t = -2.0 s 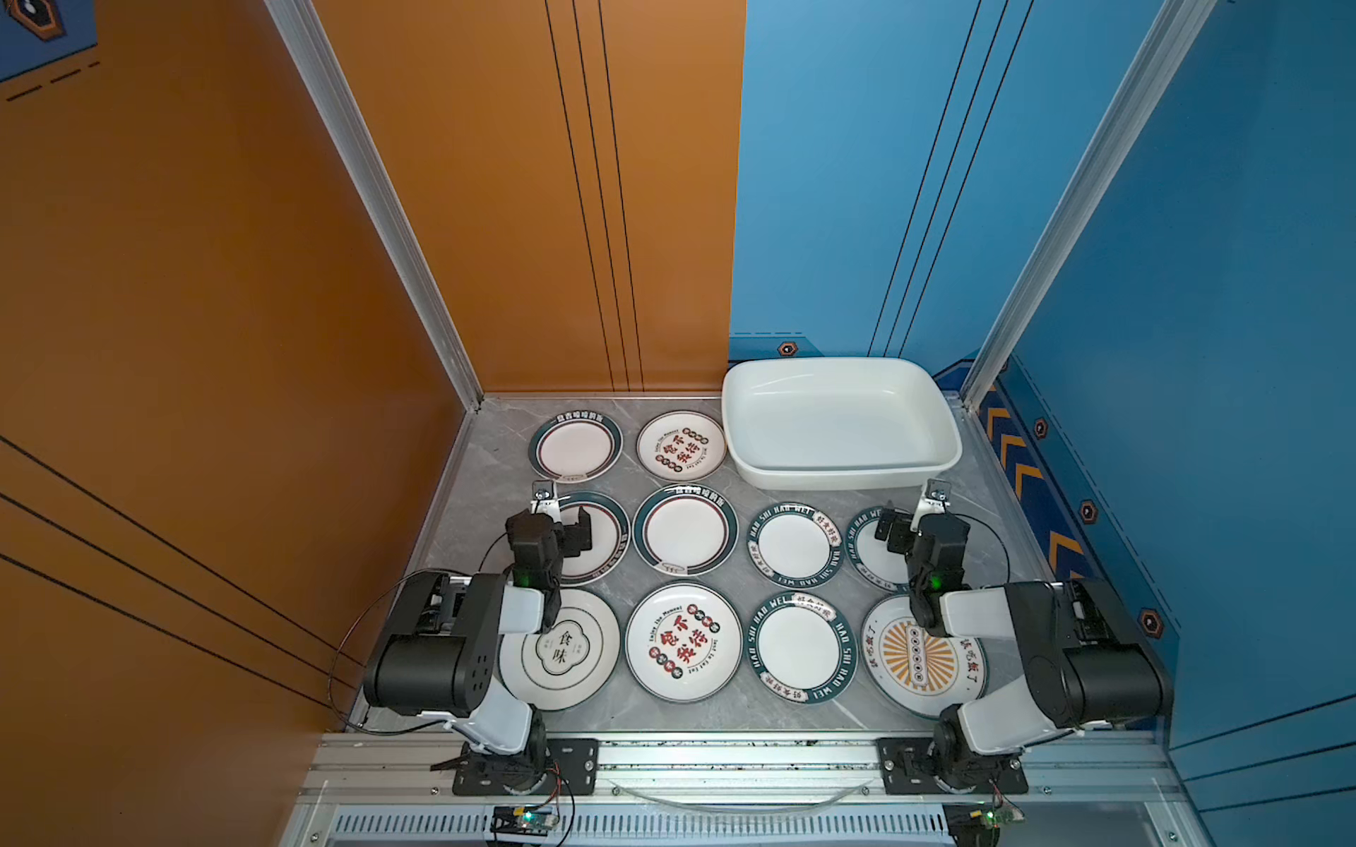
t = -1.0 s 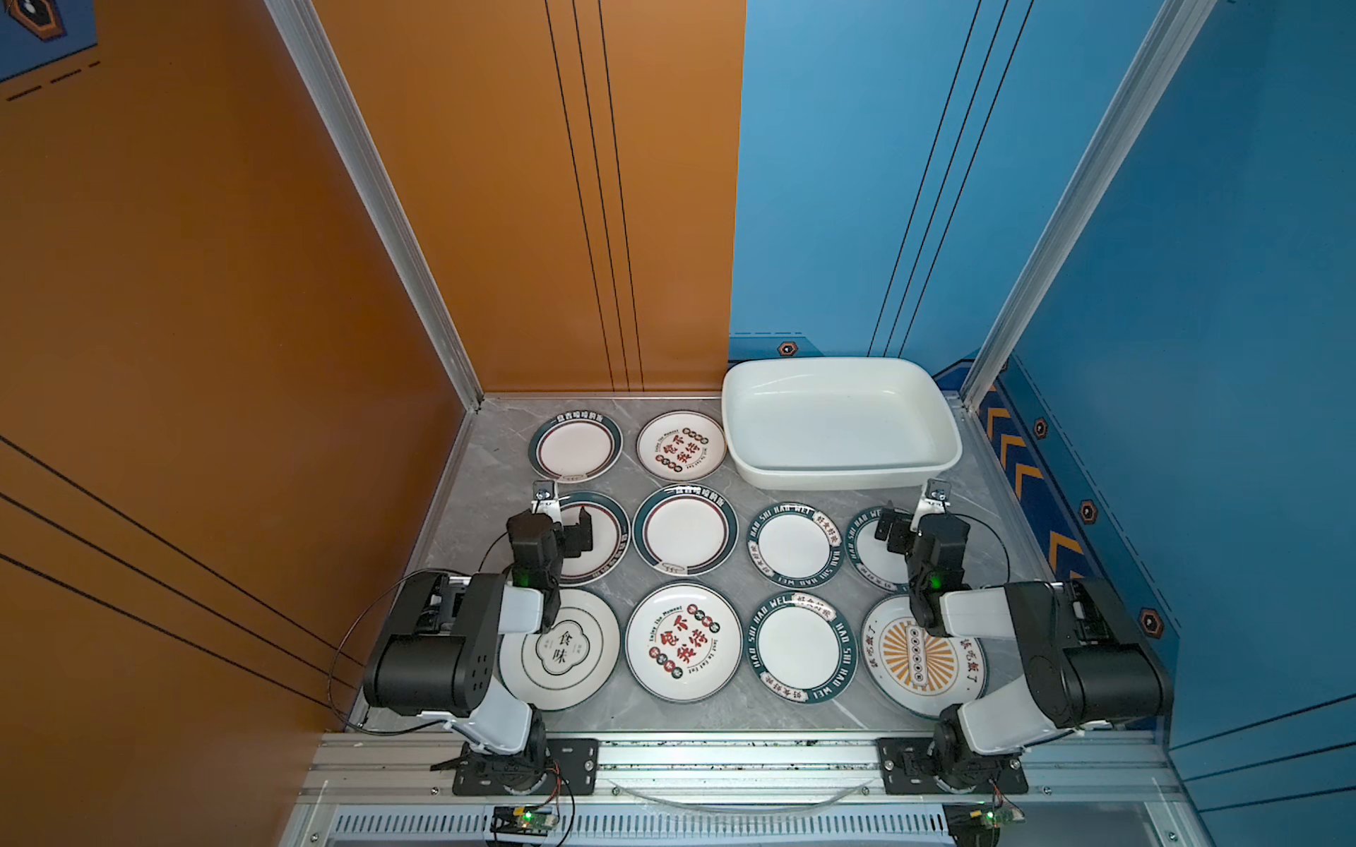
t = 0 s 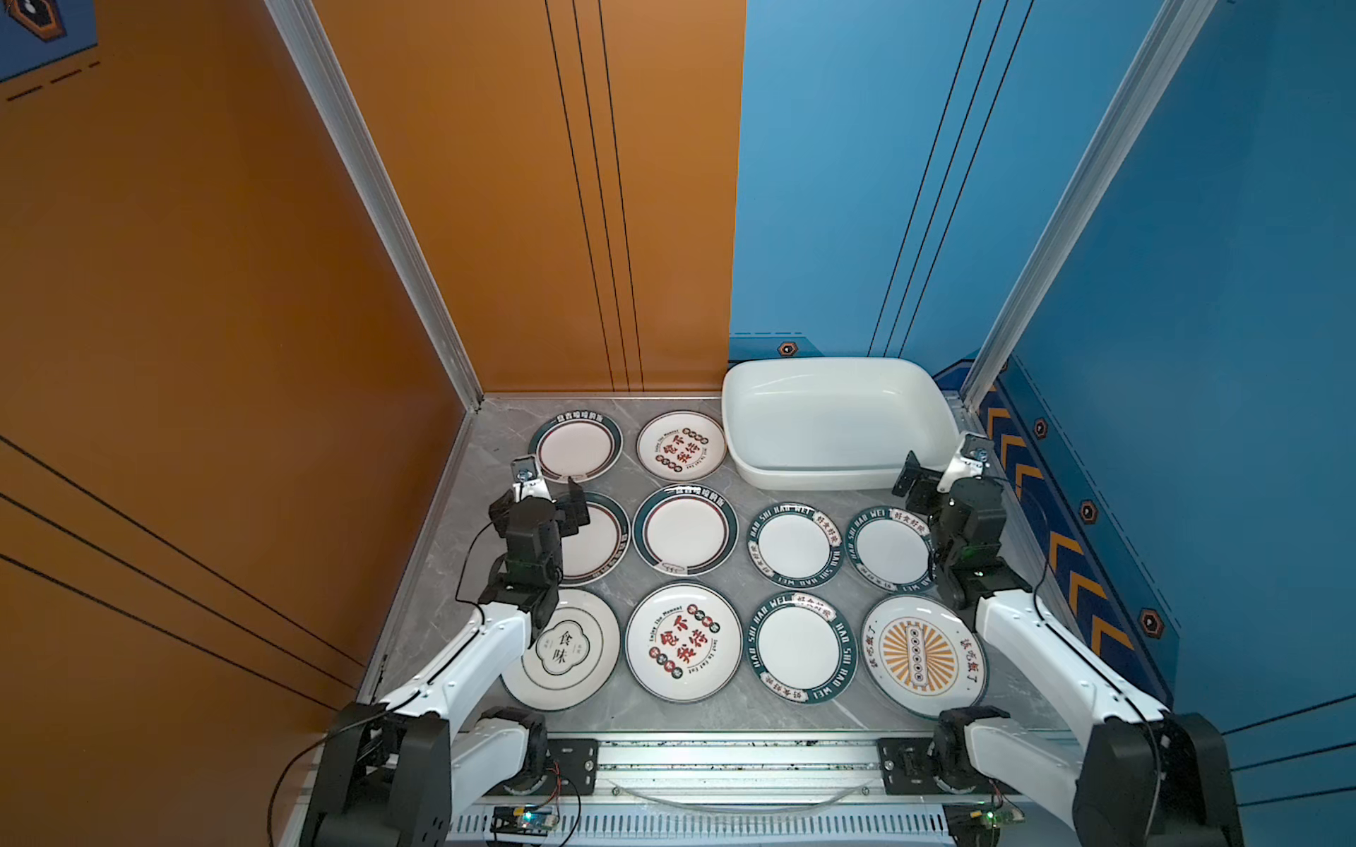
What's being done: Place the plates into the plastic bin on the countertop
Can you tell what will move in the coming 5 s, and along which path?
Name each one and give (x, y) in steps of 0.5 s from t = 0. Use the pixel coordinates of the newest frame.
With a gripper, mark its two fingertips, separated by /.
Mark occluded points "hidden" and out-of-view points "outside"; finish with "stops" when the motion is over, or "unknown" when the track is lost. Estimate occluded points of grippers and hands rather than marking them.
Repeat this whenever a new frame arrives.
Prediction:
green and red rimmed plate: (576, 538) (576, 538) (576, 538) (576, 538) (576, 538) (573, 534) (568, 528) (585, 518) (664, 501) (722, 493) (730, 486)
robot's left gripper: (512, 492)/(568, 480) (476, 559)/(520, 521) (502, 578)/(533, 541) (524, 570)/(539, 548) (530, 560)/(536, 551) (538, 545)/(539, 543) (528, 554)/(529, 551) (523, 525)/(525, 523) (616, 496)/(618, 495) (672, 479)/(674, 478) (682, 472)/(684, 471)
robot's right gripper: (910, 455)/(969, 470) (882, 476)/(931, 495) (868, 488)/(910, 508) (862, 493)/(903, 513) (861, 496)/(901, 516) (857, 499)/(897, 519) (854, 500)/(893, 519) (816, 486)/(851, 500) (757, 483)/(782, 493) (754, 480)/(772, 489) (760, 483)/(763, 485)

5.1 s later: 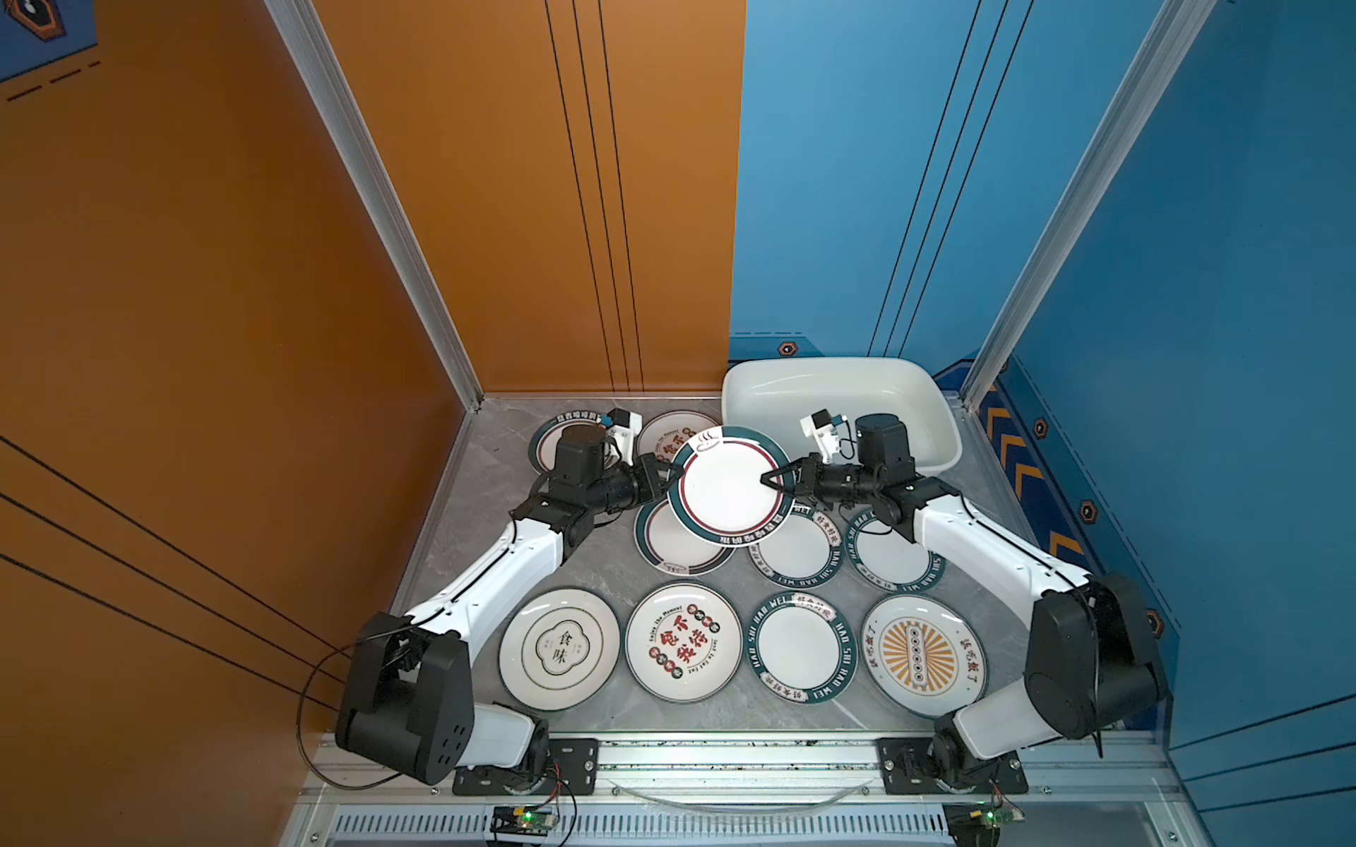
green and red rimmed plate: (731, 485) (748, 469) (784, 423) stops
robot's left gripper: (682, 472)/(684, 471) (662, 485)/(698, 474) (625, 502)/(663, 488) (596, 523)/(634, 504) (599, 527)/(636, 509) (600, 528)/(637, 510) (601, 530)/(638, 512) (606, 528)/(643, 510) (618, 535)/(651, 515) (636, 536)/(658, 521) (646, 538)/(656, 530)
robot's right gripper: (762, 481)/(763, 482) (784, 474)/(785, 475) (816, 413)/(818, 414) (817, 417)/(819, 419) (814, 422)/(816, 424) (811, 418)/(817, 424) (810, 423)/(824, 434) (834, 392)/(858, 400) (841, 418)/(867, 427) (842, 458)/(865, 469) (842, 462)/(863, 474)

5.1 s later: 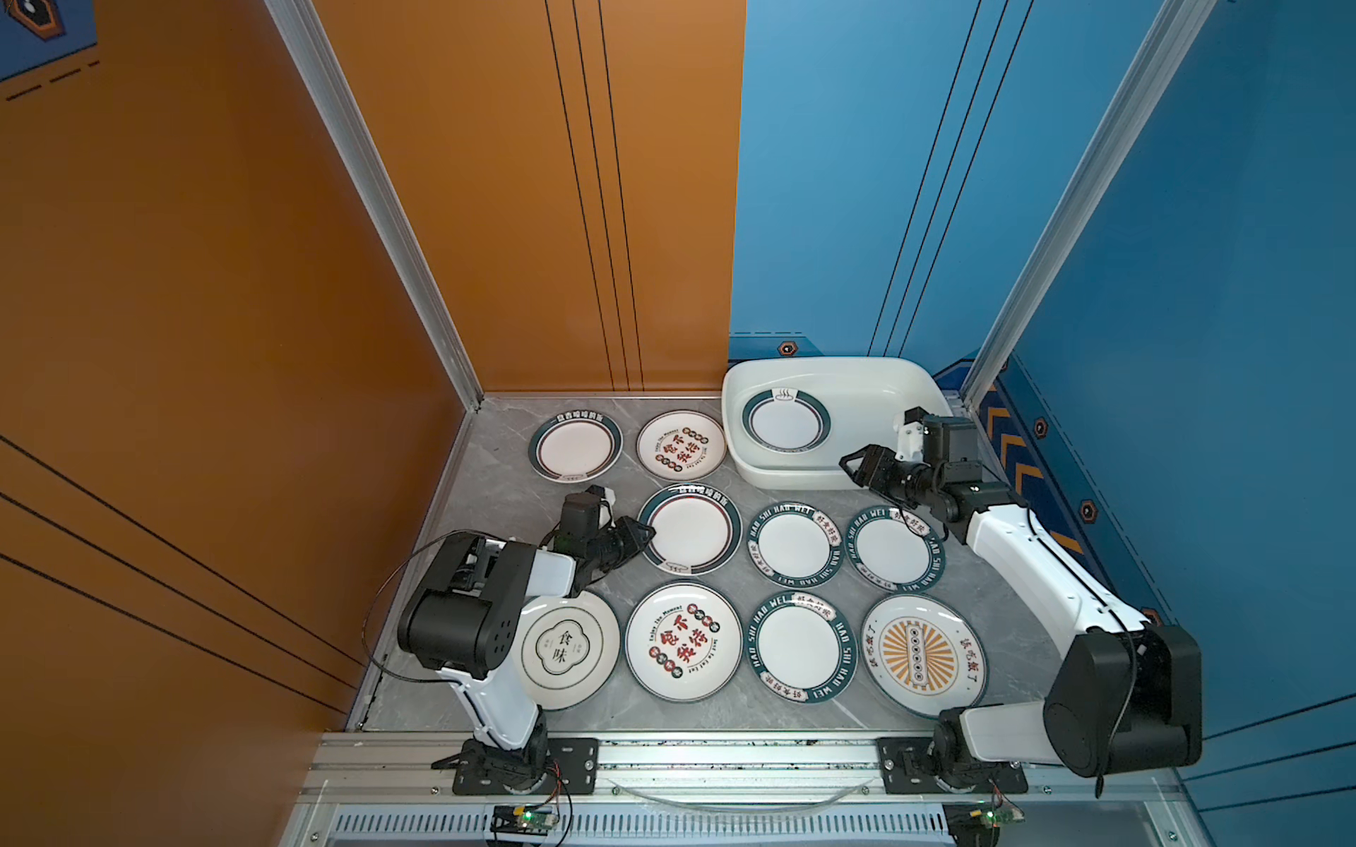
green and red rimmed plate: (689, 529) (689, 529) (677, 529) (673, 526) (681, 521) (699, 522) (713, 527) (719, 522) (757, 463) (790, 420) (800, 414)
robot's left gripper: (647, 539)/(655, 532) (647, 538)/(649, 536) (635, 538)/(637, 536) (625, 531)/(627, 529) (632, 524)/(634, 523) (650, 520)/(652, 519) (664, 522)/(666, 521) (657, 518)/(672, 510) (622, 523)/(655, 507) (596, 532)/(632, 510) (589, 536)/(624, 513)
robot's right gripper: (842, 462)/(863, 475) (841, 475)/(862, 489) (840, 488)/(861, 501) (828, 485)/(847, 497) (757, 509)/(772, 514) (744, 521)/(759, 525) (742, 519)/(748, 521) (750, 515)/(752, 515) (802, 445)/(803, 446) (826, 412)/(828, 413) (828, 415)/(829, 417)

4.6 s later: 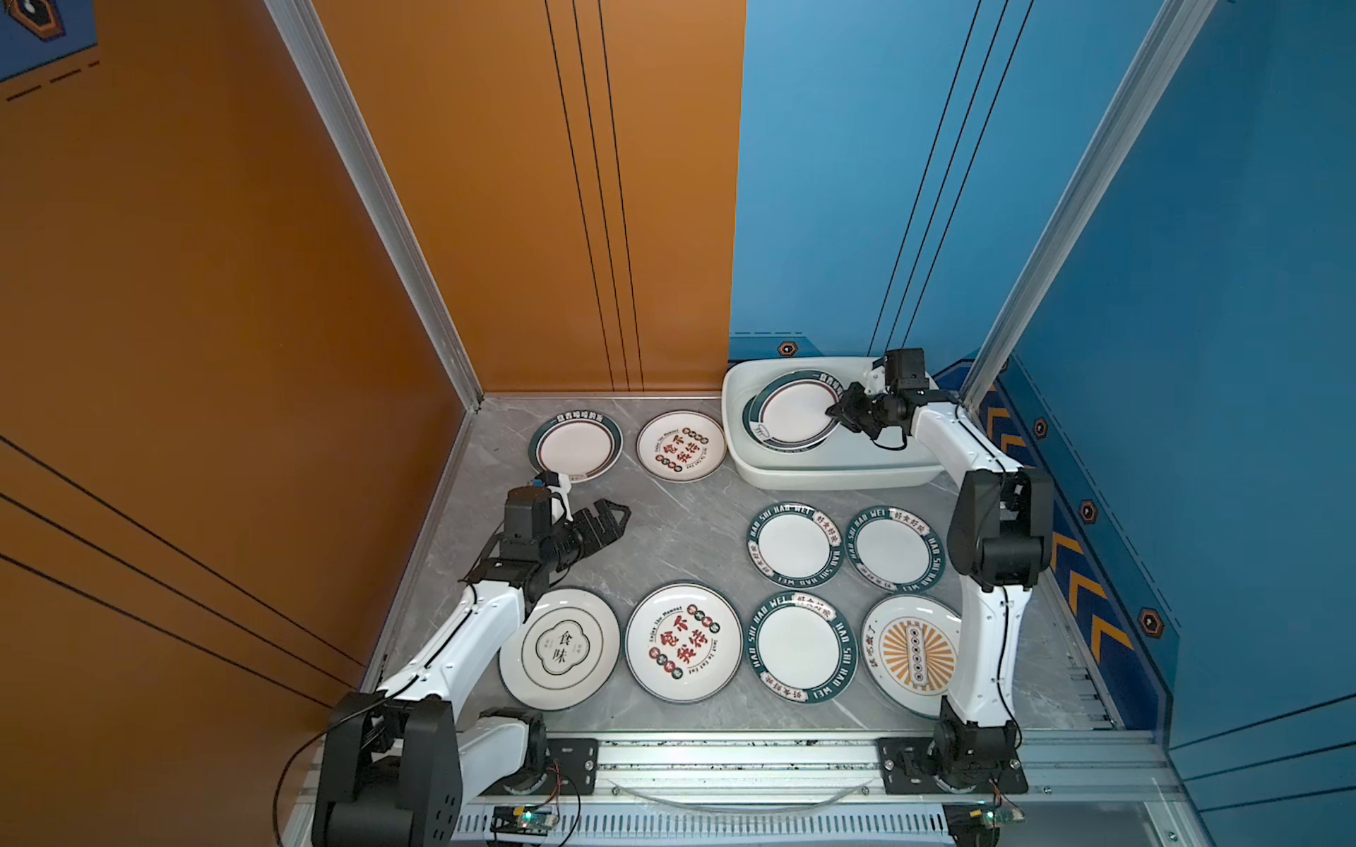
robot's left gripper: (592, 534)/(628, 512) (588, 536)/(624, 513) (587, 535)/(622, 512) (587, 536)/(622, 512) (587, 536)/(622, 512) (577, 535)/(611, 508) (556, 535)/(584, 498) (547, 518)/(566, 482) (551, 499)/(561, 473) (555, 485)/(561, 471) (555, 477)/(557, 472)
robot's right gripper: (829, 411)/(830, 413) (827, 418)/(828, 420) (828, 417)/(831, 419) (828, 424)/(834, 428) (826, 432)/(837, 436) (821, 424)/(837, 430) (845, 416)/(868, 426) (856, 460)/(879, 470) (851, 469)/(872, 479) (846, 473)/(868, 482) (837, 477)/(859, 485)

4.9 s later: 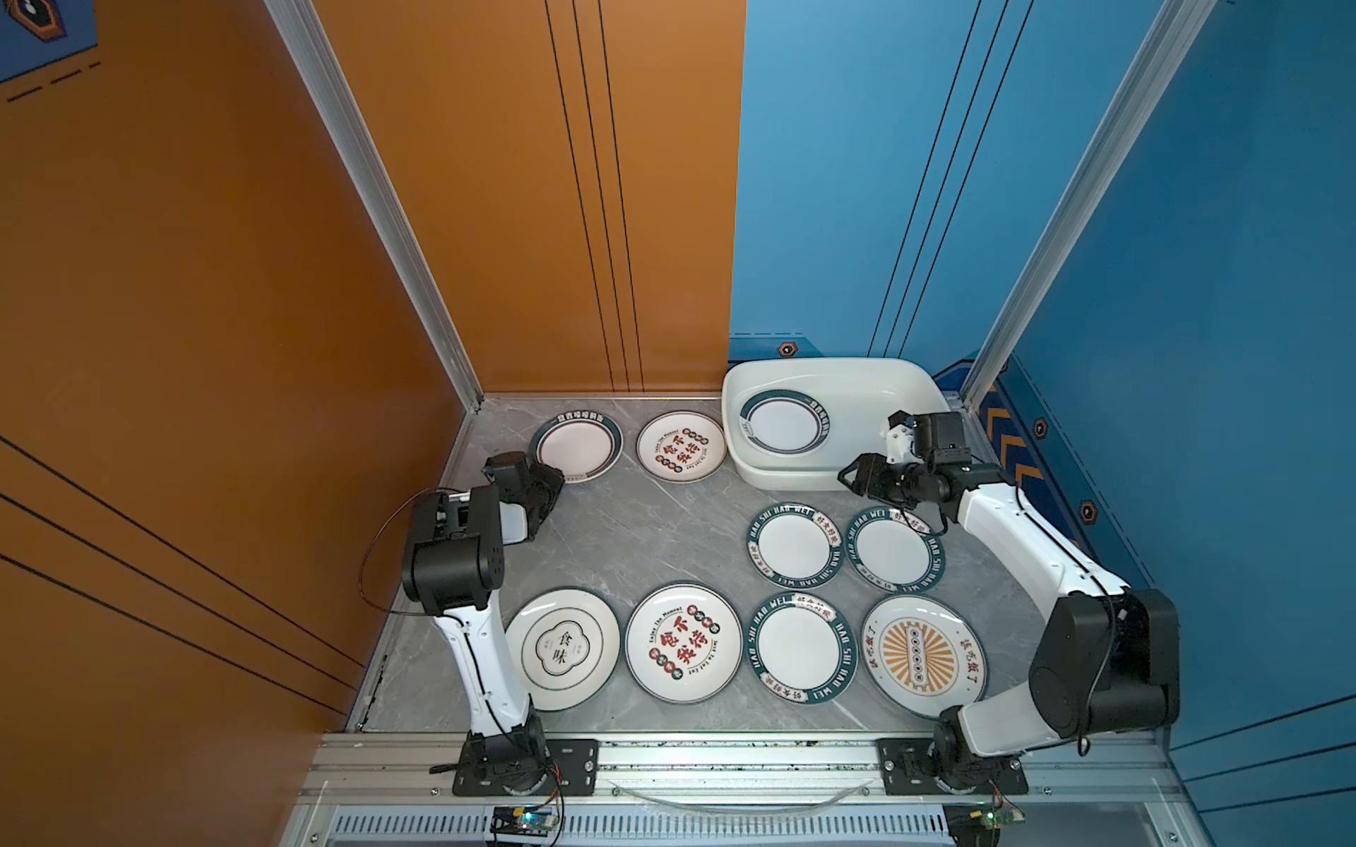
green and red rimmed plate: (574, 447) (580, 458) (594, 470) (621, 479) (673, 483) (716, 484) (733, 471) (751, 456) (770, 441) (795, 411) (802, 403)
robot's left gripper: (556, 478)/(559, 471) (556, 476)/(556, 473) (559, 505)/(559, 503) (589, 507)/(590, 505) (646, 503)/(648, 501) (671, 495)/(673, 493) (676, 494)/(678, 493) (673, 510)/(690, 501) (644, 517)/(678, 503) (616, 521)/(651, 503) (612, 532)/(646, 513)
robot's right gripper: (839, 476)/(861, 485) (828, 480)/(851, 487) (805, 477)/(827, 482) (764, 475)/(783, 480) (749, 475)/(766, 480) (746, 477)/(758, 480) (756, 483)/(758, 484) (759, 485)/(760, 486) (796, 460)/(798, 461) (830, 412)/(832, 414) (831, 410)/(833, 412)

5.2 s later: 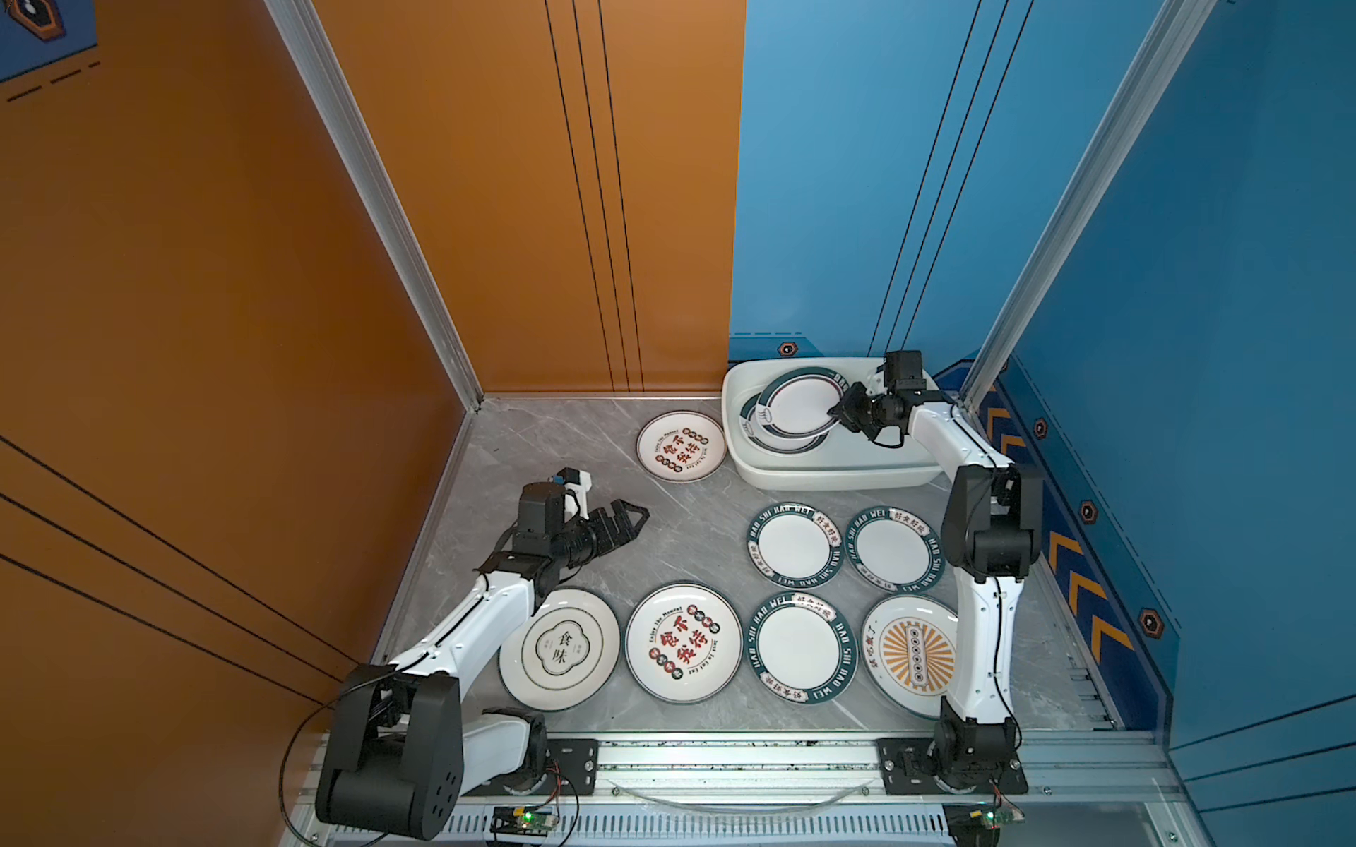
robot's left gripper: (612, 532)/(646, 513) (612, 532)/(646, 513) (612, 532)/(646, 513) (612, 530)/(646, 511) (612, 530)/(646, 512) (613, 532)/(646, 513) (621, 540)/(656, 522) (652, 524)/(690, 512) (697, 525)/(734, 517) (668, 511)/(701, 495) (643, 492)/(668, 467)
robot's right gripper: (831, 411)/(832, 413) (825, 423)/(826, 424) (823, 425)/(829, 432) (825, 432)/(834, 439) (822, 431)/(833, 439) (814, 432)/(827, 441) (812, 431)/(827, 441) (850, 387)/(869, 396) (848, 462)/(866, 471) stops

